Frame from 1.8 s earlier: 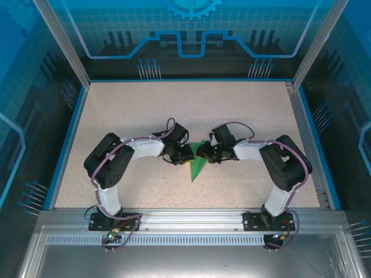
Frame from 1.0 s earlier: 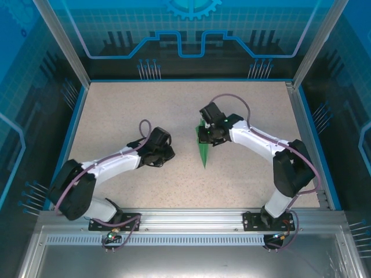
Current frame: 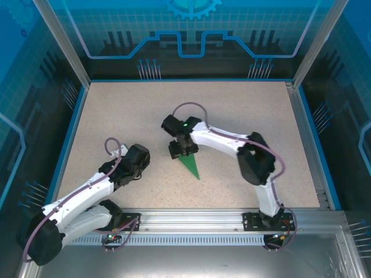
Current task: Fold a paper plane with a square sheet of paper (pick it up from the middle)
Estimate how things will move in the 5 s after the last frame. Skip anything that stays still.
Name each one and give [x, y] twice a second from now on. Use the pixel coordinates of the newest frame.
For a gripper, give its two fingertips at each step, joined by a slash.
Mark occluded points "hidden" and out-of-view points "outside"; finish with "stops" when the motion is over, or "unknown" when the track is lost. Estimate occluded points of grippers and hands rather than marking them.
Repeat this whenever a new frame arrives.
robot's left gripper: [138, 164]/[143, 158] [157, 161]/[163, 156] [169, 162]/[175, 158] [170, 161]/[176, 158] [171, 161]/[176, 157] [172, 159]/[177, 155] [173, 160]/[178, 155] [172, 160]/[178, 155] [172, 160]/[178, 155] [174, 161]/[180, 156] [177, 159]/[182, 154]
robot's right gripper: [177, 155]/[189, 152] [193, 149]/[197, 150] [187, 156]/[190, 157] [187, 153]/[189, 154] [190, 165]/[192, 165] [191, 164]/[193, 165] [191, 159]/[194, 159] stops

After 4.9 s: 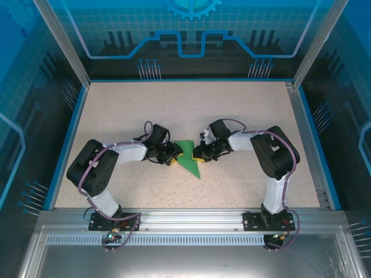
robot's left gripper: [177, 159]/[182, 155] [177, 157]/[182, 152] [179, 154]/[184, 149] [181, 152]/[183, 150] [182, 150]/[182, 150] [181, 149]/[181, 149] [181, 150]/[181, 150] [181, 150]/[181, 150] [176, 155]/[182, 148] [176, 152]/[182, 145] [177, 152]/[177, 152]
robot's right gripper: [193, 159]/[194, 160] [192, 158]/[194, 159] [192, 159]/[194, 160] [192, 157]/[195, 159] [199, 150]/[204, 151] [187, 168]/[195, 162] [186, 170]/[192, 163] [191, 167]/[194, 163] [191, 166]/[191, 166] stops

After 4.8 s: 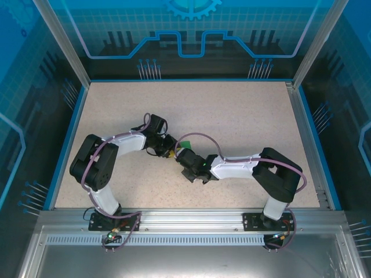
robot's left gripper: [176, 153]/[179, 150] [177, 152]/[177, 152] [177, 152]/[177, 152] [173, 154]/[178, 149] [168, 150]/[177, 141] [168, 153]/[177, 145] [171, 153]/[179, 145] [172, 154]/[179, 147] [178, 153]/[183, 148] [189, 154]/[192, 151] [190, 154]/[194, 151]

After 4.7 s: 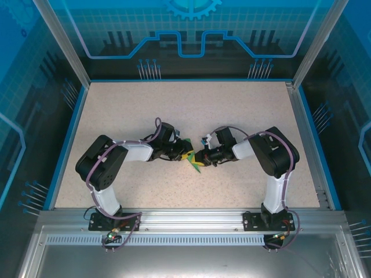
robot's right gripper: [192, 162]/[192, 162] [192, 162]/[192, 162] [193, 162]/[194, 162] [195, 164]/[196, 164] [197, 166]/[199, 167] [199, 167]/[201, 167] [194, 159]/[194, 159] [191, 165]/[192, 166] [193, 168]/[193, 168] [194, 171]/[195, 171] [197, 176]/[198, 176]

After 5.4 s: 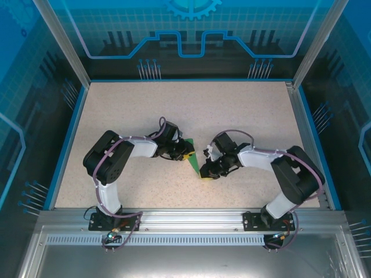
robot's left gripper: [191, 155]/[194, 152] [191, 155]/[194, 152] [191, 155]/[194, 152] [190, 154]/[194, 151] [187, 150]/[191, 147] [180, 140]/[184, 136] [172, 128]/[176, 125] [187, 147]/[191, 144] [188, 150]/[192, 147] stops
robot's right gripper: [200, 178]/[201, 178] [191, 164]/[192, 165] [194, 167]/[194, 167] [195, 167]/[195, 167] [195, 167]/[195, 167] [195, 167]/[195, 167] [194, 167]/[194, 167] [194, 167]/[194, 167] [193, 167]/[193, 167] [191, 166]/[191, 166] [195, 172]/[196, 173]

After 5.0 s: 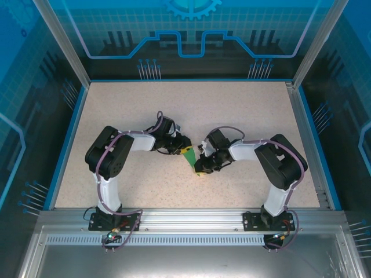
robot's left gripper: [188, 149]/[191, 147] [188, 149]/[191, 147] [188, 149]/[191, 147] [188, 149]/[191, 147] [188, 149]/[191, 147] [188, 149]/[191, 147] [187, 149]/[192, 145] [187, 147]/[193, 143] [186, 150]/[191, 146] [182, 146]/[186, 142] [173, 138]/[178, 134]
robot's right gripper: [195, 173]/[196, 173] [200, 178]/[201, 178] [190, 162]/[191, 162] [195, 171]/[196, 172] [200, 175]/[202, 176] [191, 162]/[192, 163] [193, 165]/[193, 166] stops

